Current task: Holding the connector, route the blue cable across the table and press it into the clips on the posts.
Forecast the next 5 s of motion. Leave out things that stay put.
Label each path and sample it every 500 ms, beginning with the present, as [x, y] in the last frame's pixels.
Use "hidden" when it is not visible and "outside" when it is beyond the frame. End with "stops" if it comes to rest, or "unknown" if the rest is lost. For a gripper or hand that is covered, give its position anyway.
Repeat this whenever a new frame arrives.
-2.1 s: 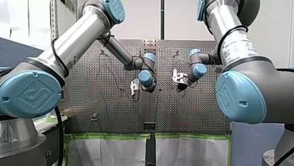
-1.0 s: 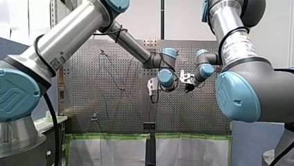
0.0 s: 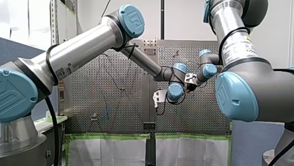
robot's left gripper: [174, 98] [175, 90] [172, 89] [172, 93] [171, 99] [172, 92] [172, 91] [172, 87] [171, 86] [170, 79] [169, 70]
robot's right gripper: [187, 89] [187, 89] [187, 89] [187, 89] [187, 89] [187, 89] [187, 89] [187, 89] [185, 84] [185, 76] [186, 68]

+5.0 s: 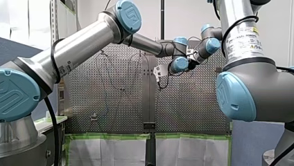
robot's left gripper: [169, 70] [168, 58] [168, 51] [168, 54] [168, 57] [167, 56] [167, 59] [168, 60] [174, 54] [175, 45] [172, 37]
robot's right gripper: [186, 68] [187, 55] [187, 49] [189, 51] [191, 52] [195, 54] [195, 54] [195, 55] [195, 55] [193, 55] [192, 55]

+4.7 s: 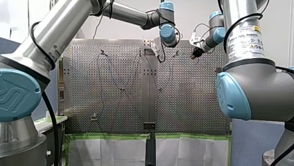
robot's left gripper: [173, 42] [168, 33] [160, 45] [162, 55] [162, 62] [162, 68] [159, 74] [155, 81] [146, 86] [134, 90] [128, 98]

